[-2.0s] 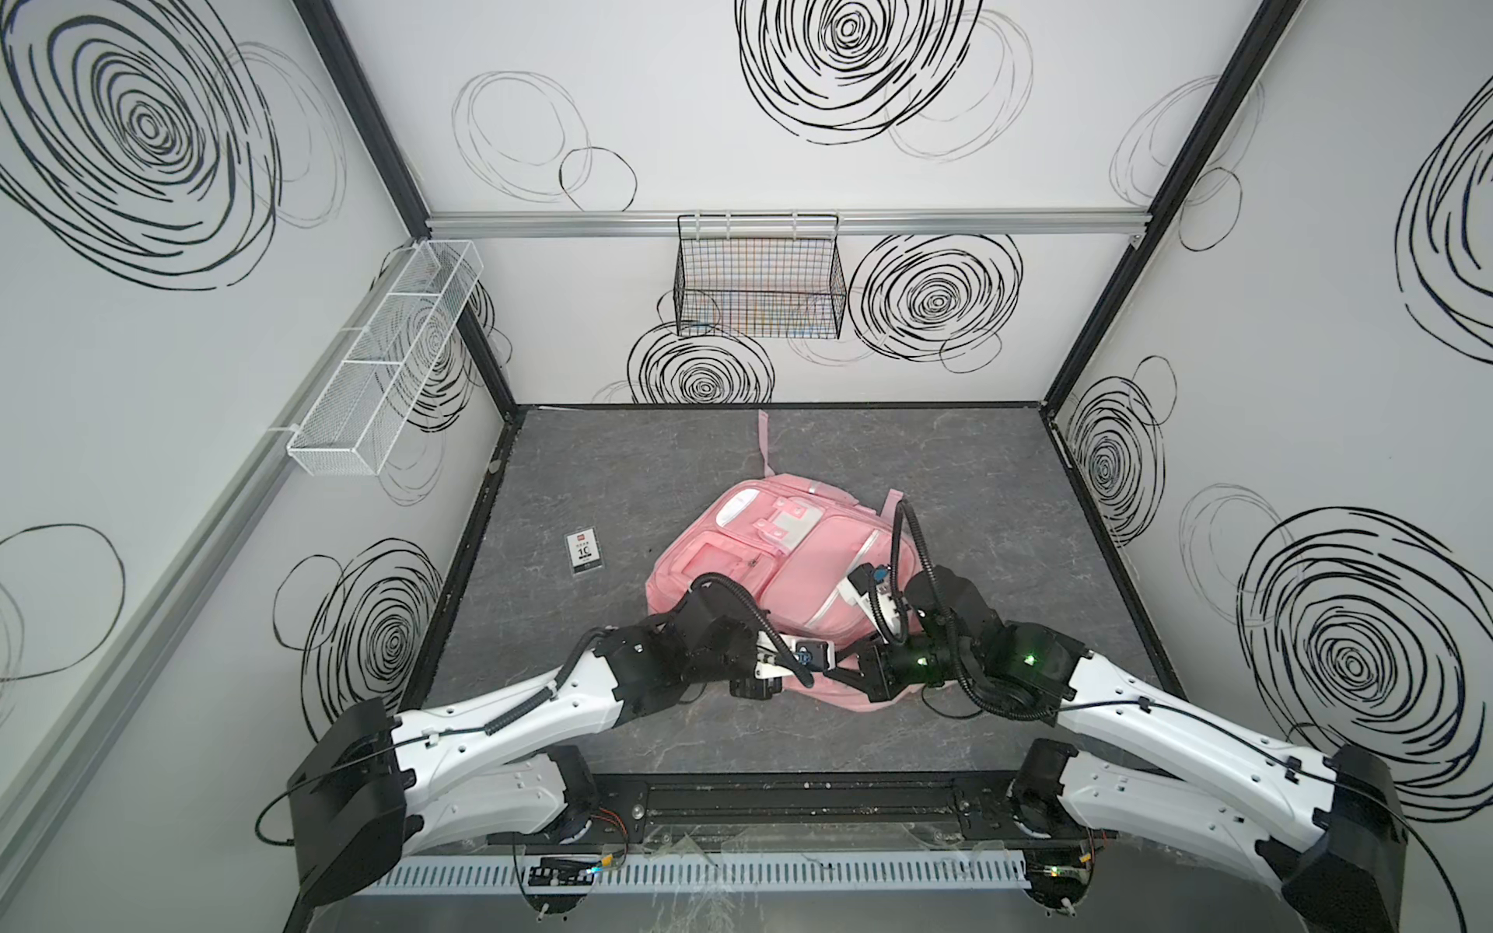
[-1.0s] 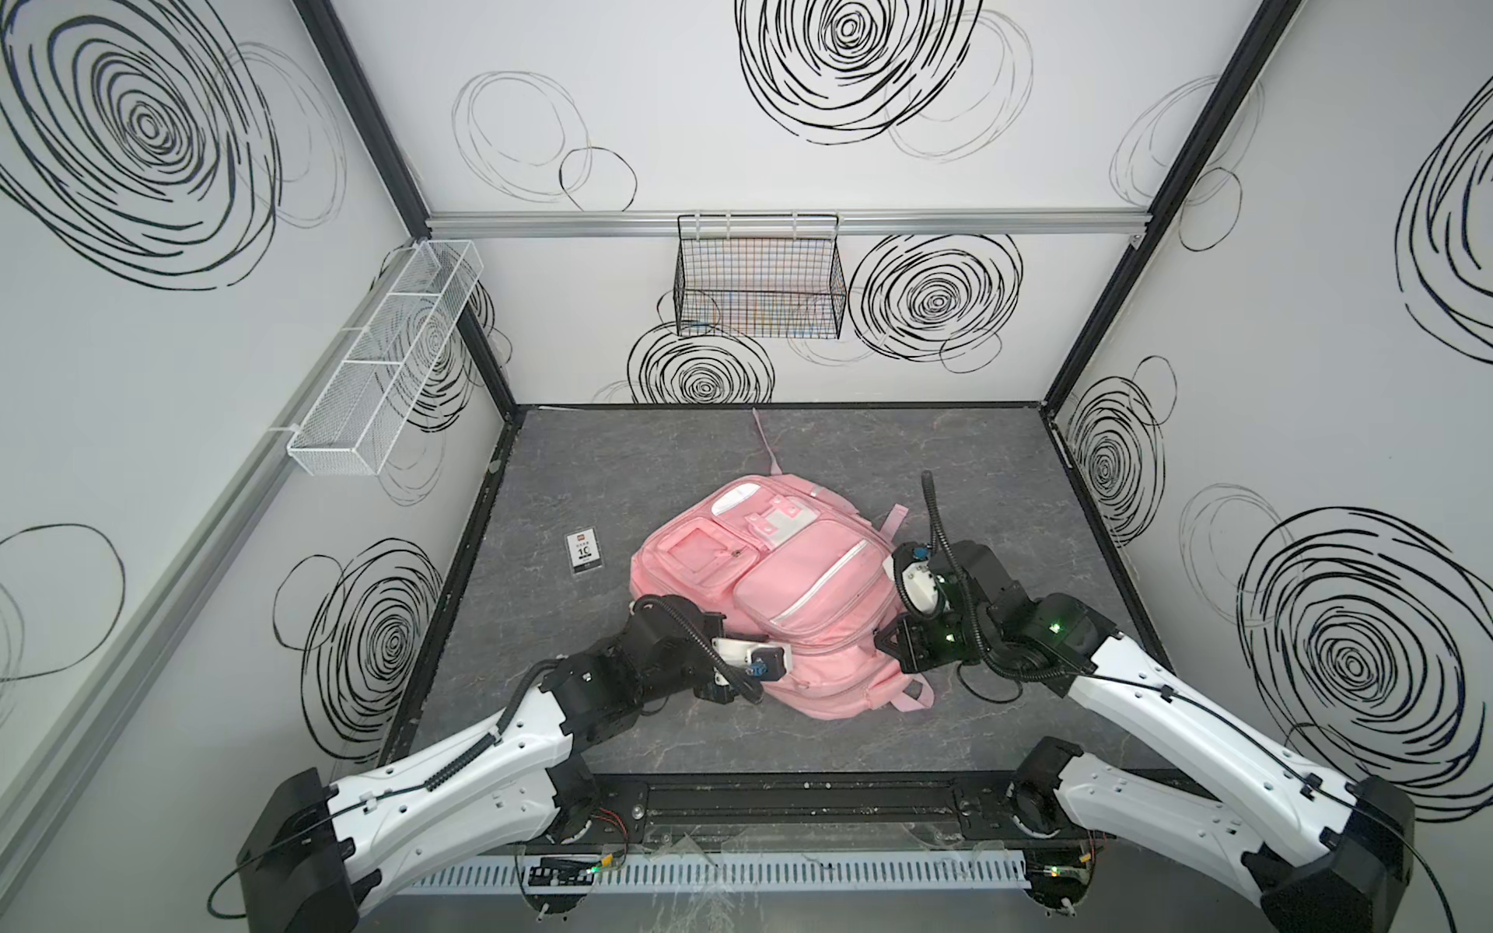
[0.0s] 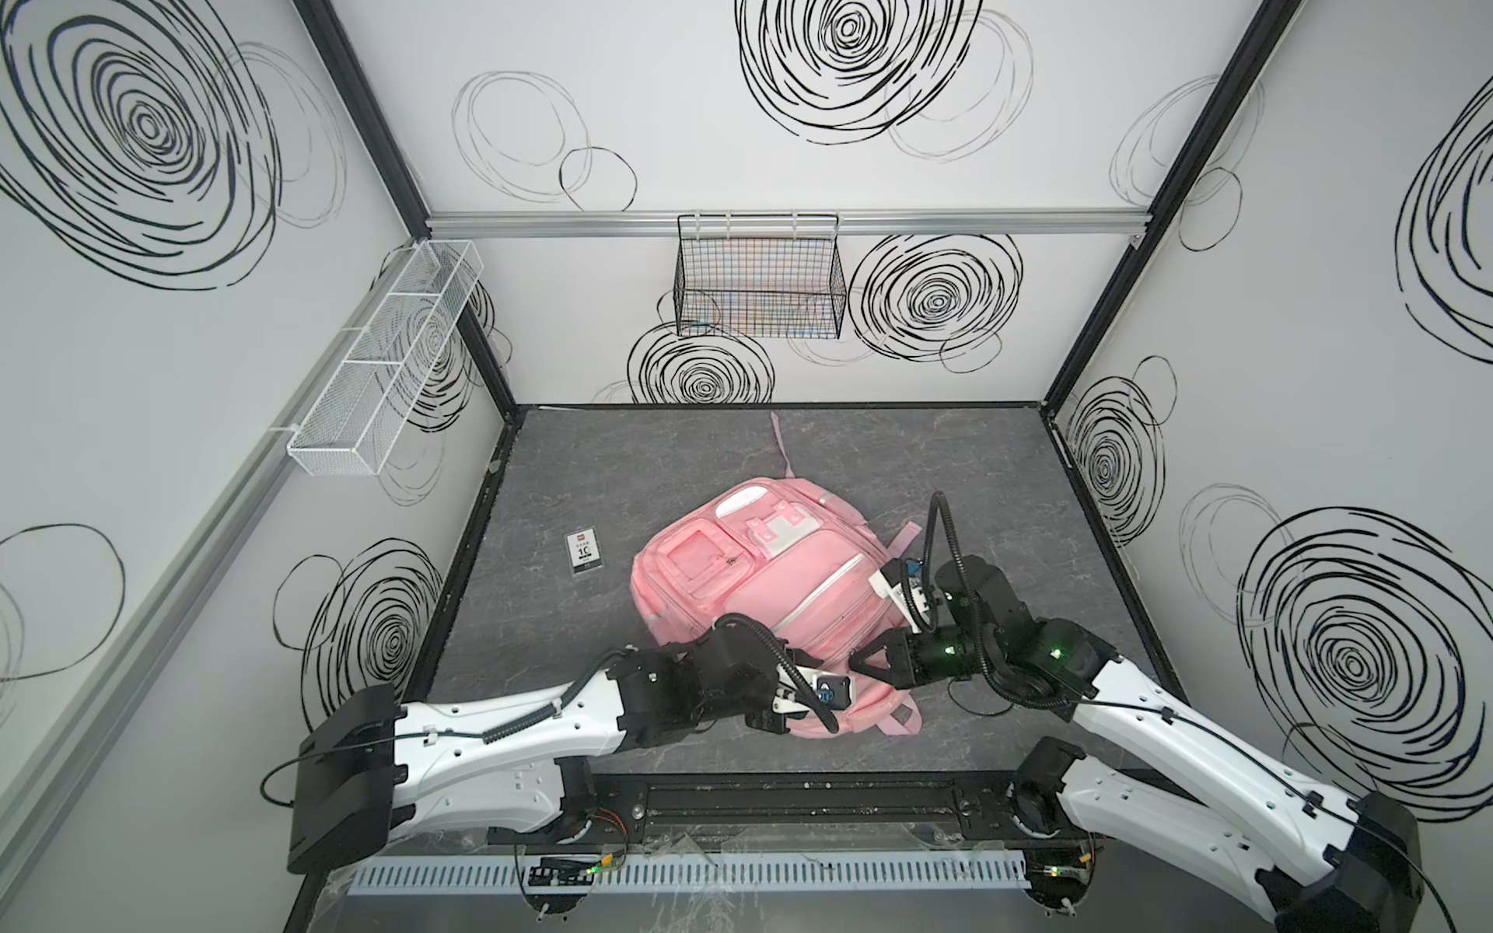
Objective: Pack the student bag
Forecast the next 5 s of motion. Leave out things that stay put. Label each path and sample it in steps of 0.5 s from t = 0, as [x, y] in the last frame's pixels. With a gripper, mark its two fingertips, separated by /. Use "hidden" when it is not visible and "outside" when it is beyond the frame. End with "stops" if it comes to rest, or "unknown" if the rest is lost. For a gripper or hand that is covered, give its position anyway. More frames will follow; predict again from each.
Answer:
robot's left gripper: [821, 660]/[822, 685] [815, 661]/[816, 665] [793, 659]/[793, 662] [833, 641]/[838, 679] [852, 649]/[862, 684] [849, 651]/[857, 679] [839, 647]/[845, 664] [832, 643]/[834, 647] [811, 642]/[812, 646] [803, 639]/[809, 662] [826, 649]/[828, 653]
robot's right gripper: [849, 665]/[850, 665] [852, 660]/[852, 660] [873, 640]/[874, 640] [866, 652]/[866, 652] [862, 659]/[863, 658] [862, 659]/[863, 659] [862, 659]/[862, 659] [866, 646]/[867, 646] [877, 629]/[877, 629] [853, 644]/[853, 644] [850, 648]/[851, 648]

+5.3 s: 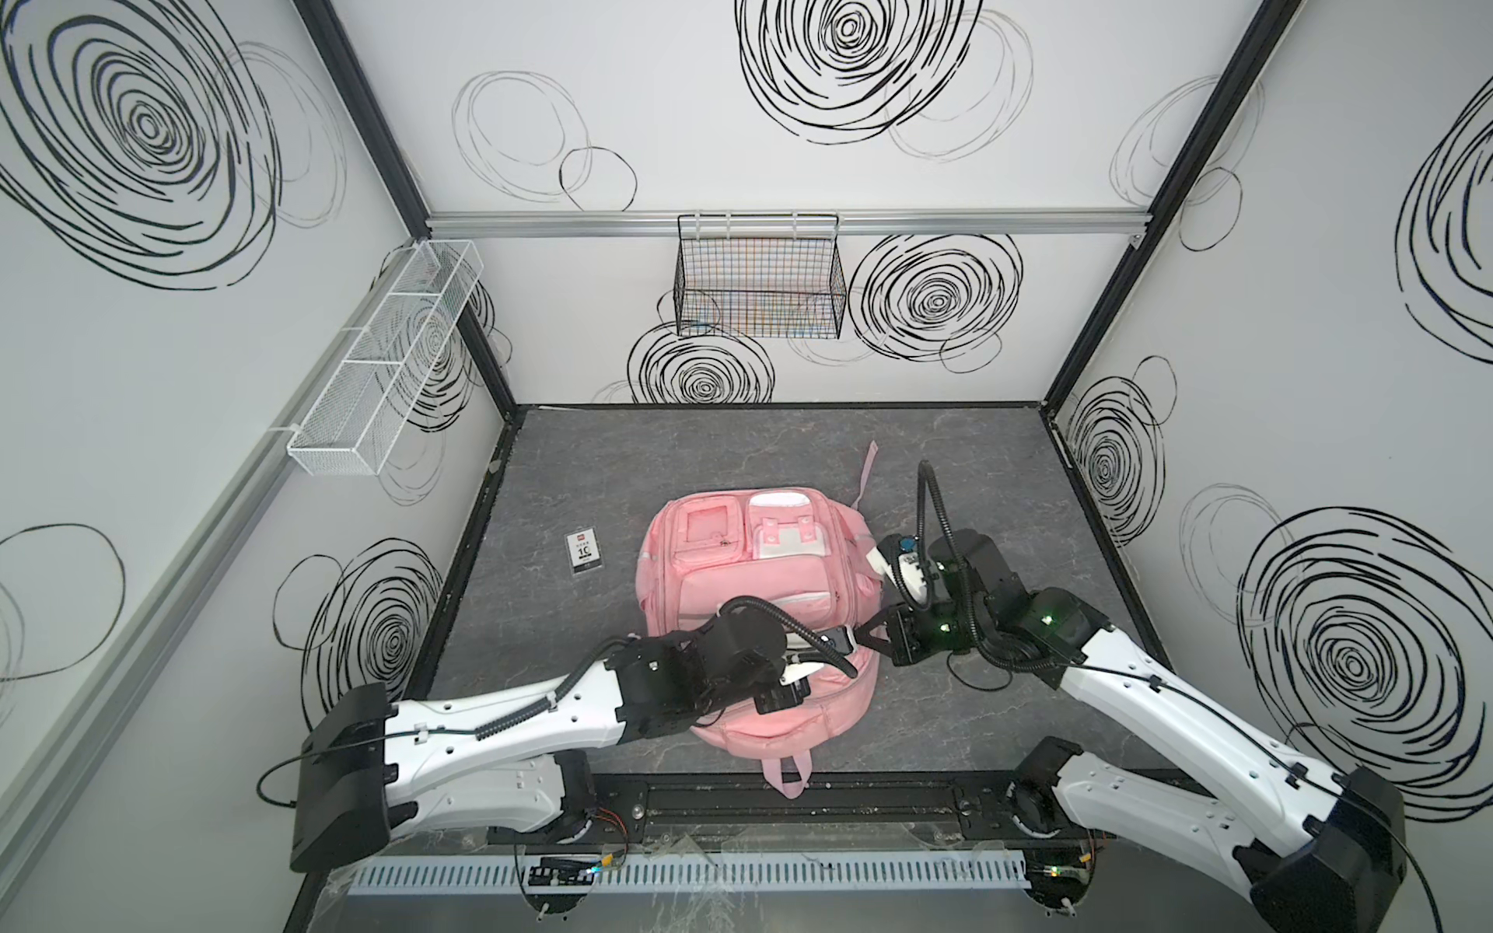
robot's left gripper: [817, 644]/[818, 648] [806, 646]/[807, 650] [797, 653]/[798, 657] [795, 658]/[796, 661] [800, 653]/[801, 657] [822, 635]/[829, 653] [767, 588]/[795, 624] [686, 581]/[721, 593] [663, 602]/[694, 599] stops
robot's right gripper: [857, 633]/[858, 633] [860, 616]/[861, 616] [857, 599]/[857, 599] [861, 590]/[861, 590] [867, 585]/[867, 585] [904, 540]/[922, 543] [863, 557]/[877, 557] [863, 588]/[882, 557] [847, 619]/[859, 587] [836, 623]/[845, 594] [827, 624]/[832, 599]

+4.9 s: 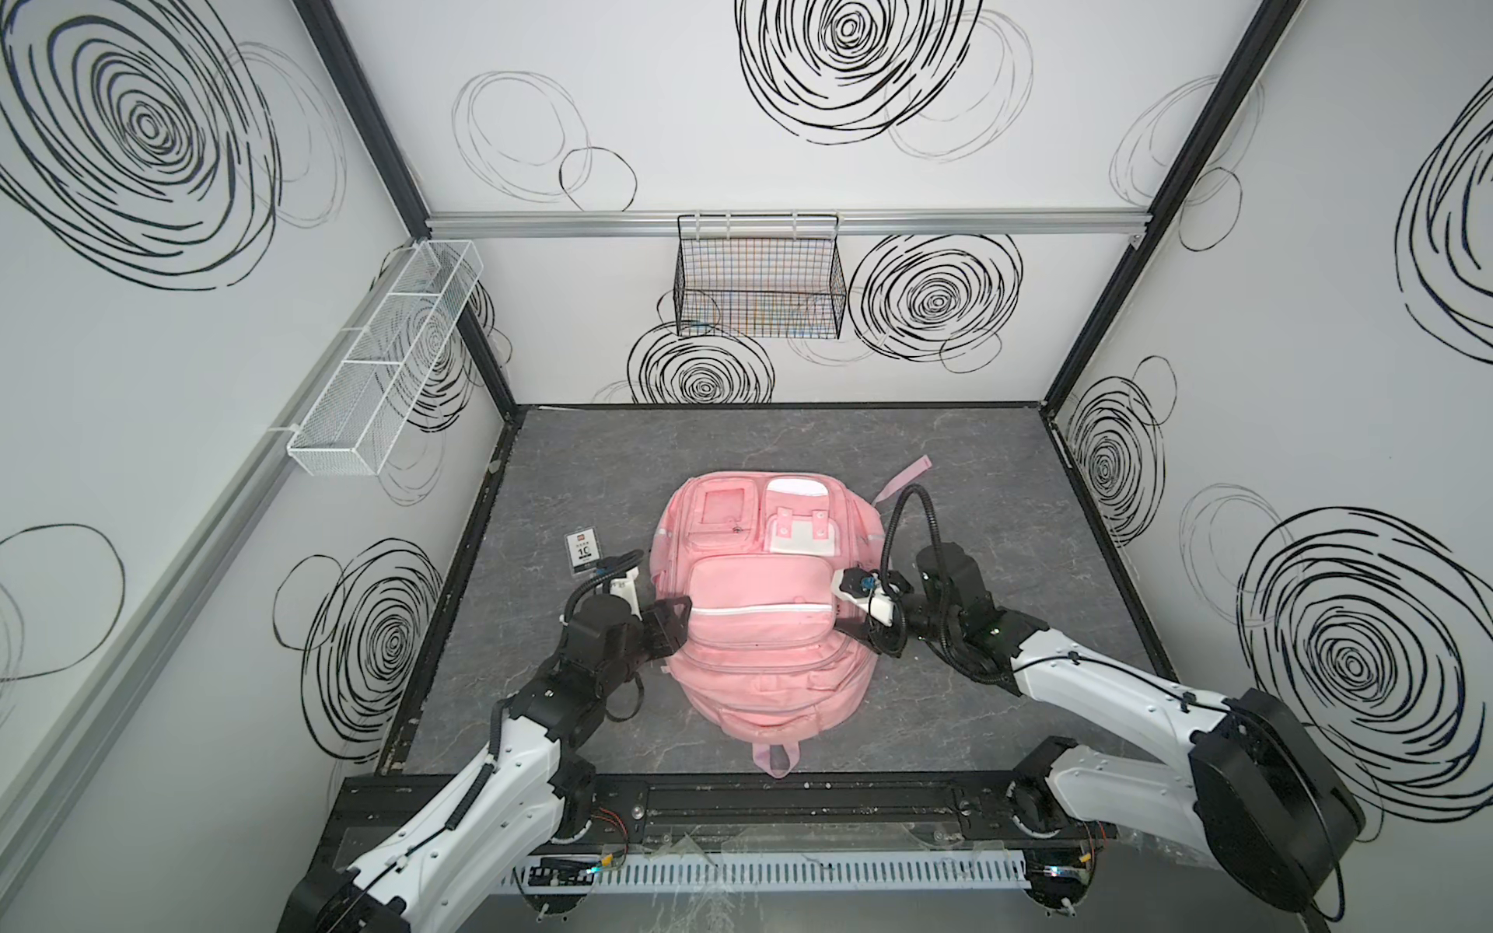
robot's left gripper: [663, 609]/[689, 601] [663, 610]/[687, 601] [665, 608]/[688, 601] [664, 598]/[689, 592] [664, 599]/[689, 593] [670, 597]/[696, 594] [786, 555]/[818, 574] [808, 571]/[837, 589] [776, 560]/[807, 573] [705, 573]/[737, 578] [684, 603]/[715, 601]
robot's right gripper: [828, 625]/[836, 591] [827, 613]/[828, 608] [840, 606]/[840, 604] [842, 602]/[844, 596] [844, 594]/[854, 579] [839, 598]/[854, 579] [845, 601]/[860, 583] [841, 605]/[855, 587] [864, 550]/[877, 547] [837, 594]/[848, 605] [831, 589]/[840, 610]

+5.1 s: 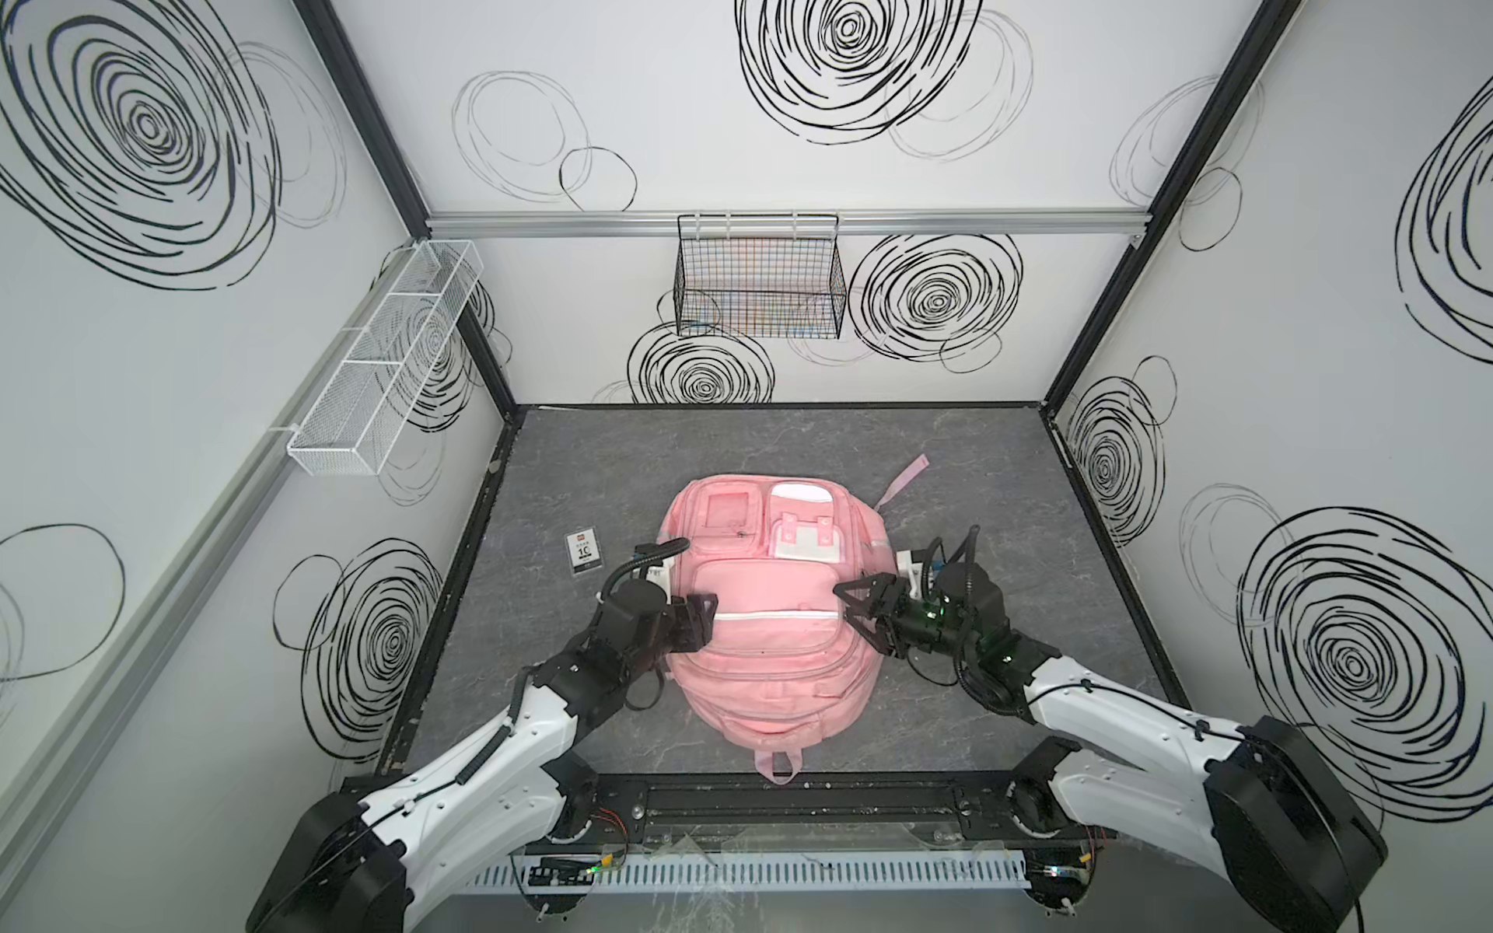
robot's left gripper: [685, 601]/[715, 598] [685, 600]/[715, 596] [685, 599]/[715, 596] [687, 599]/[716, 596] [691, 575]/[723, 575] [736, 572]/[766, 574] [792, 544]/[818, 545] stops
robot's right gripper: [834, 591]/[841, 614] [833, 592]/[836, 612] [841, 594]/[841, 605] [842, 593]/[842, 597] [844, 582]/[846, 584] [863, 563]/[865, 564] [881, 550]/[883, 550] [898, 570]/[898, 571] [894, 575]/[894, 575] [880, 602]/[880, 602] [840, 632]/[840, 632]

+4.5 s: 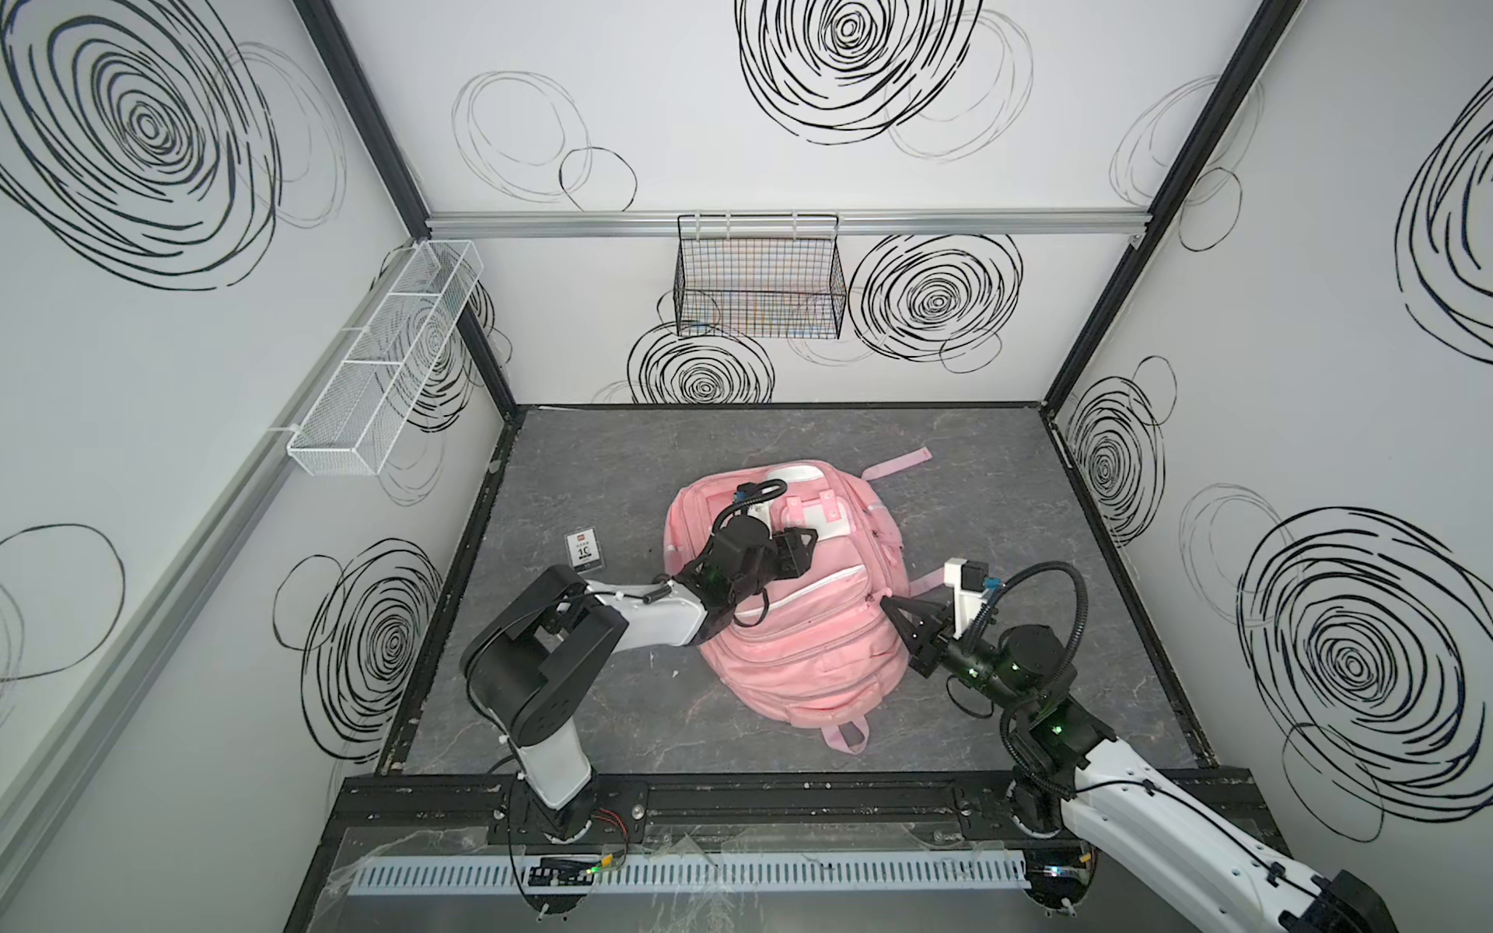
small white card box: [583, 548] [583, 548] [583, 548] [583, 548] [583, 548] [583, 548] hidden hidden hidden hidden [646, 513]
robot's left gripper: [792, 540]/[814, 536] [792, 539]/[813, 535] [791, 539]/[811, 534] [780, 537]/[800, 531] [774, 536]/[794, 531] [731, 531]/[770, 541] [568, 535]/[614, 519] [555, 561]/[598, 548] [571, 564]/[604, 557] [574, 560]/[605, 553] [628, 505]/[661, 505]
robot's right gripper: [880, 602]/[880, 602] [840, 632]/[840, 632] [775, 642]/[775, 642] [736, 641]/[736, 641] [720, 644]/[726, 634] [798, 606]/[814, 585] [820, 597]/[837, 581] [820, 598]/[836, 578] [825, 599]/[841, 579] [824, 599]/[840, 579] [795, 578]/[815, 560]

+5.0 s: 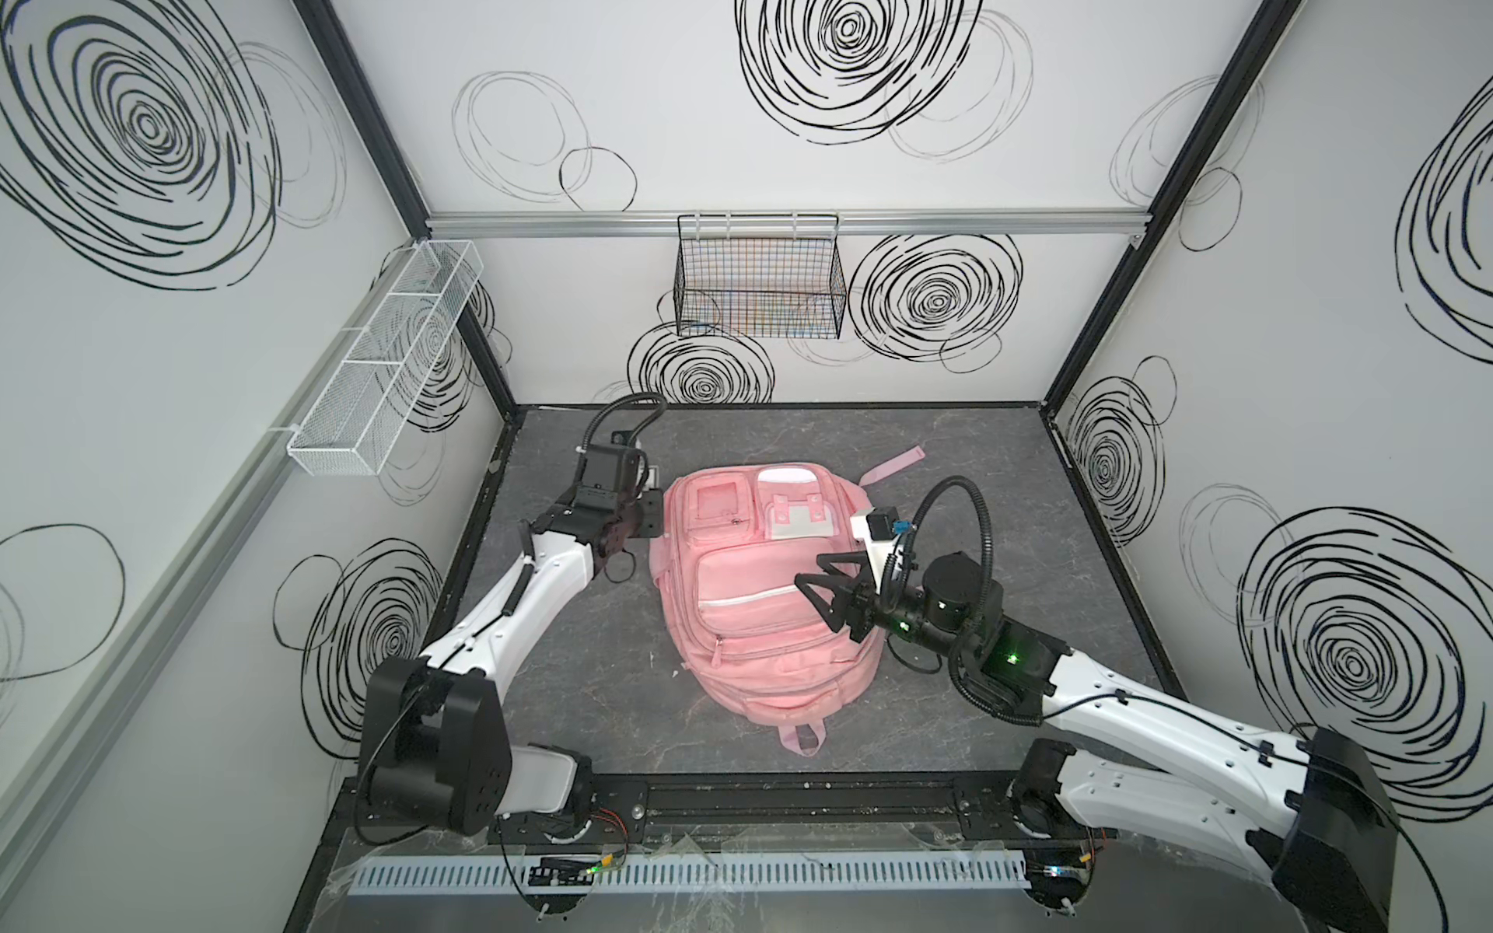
small white card box: [646, 513] [691, 513] [736, 513] [799, 511] [883, 515] [909, 526] [905, 529] [905, 529] [902, 533] [882, 554] [845, 590]
robot's left gripper: [628, 504]/[661, 505] [722, 511]/[756, 526] [751, 540]/[783, 563] [748, 533]/[787, 564] [770, 585]/[793, 628] [775, 593]/[789, 621] [781, 599]/[788, 614] [782, 604]/[789, 619] [780, 596]/[780, 597] [758, 566]/[760, 567] [790, 560]/[791, 561]
robot's right gripper: [795, 577]/[815, 560] [776, 537]/[795, 528] [777, 524]/[790, 523] [795, 519]/[797, 519] [920, 507]/[923, 507] [918, 517]/[921, 518] [916, 521]/[919, 521] [915, 521]/[917, 522] [914, 522]/[917, 523] [898, 539]/[900, 541] [856, 579]/[856, 581]

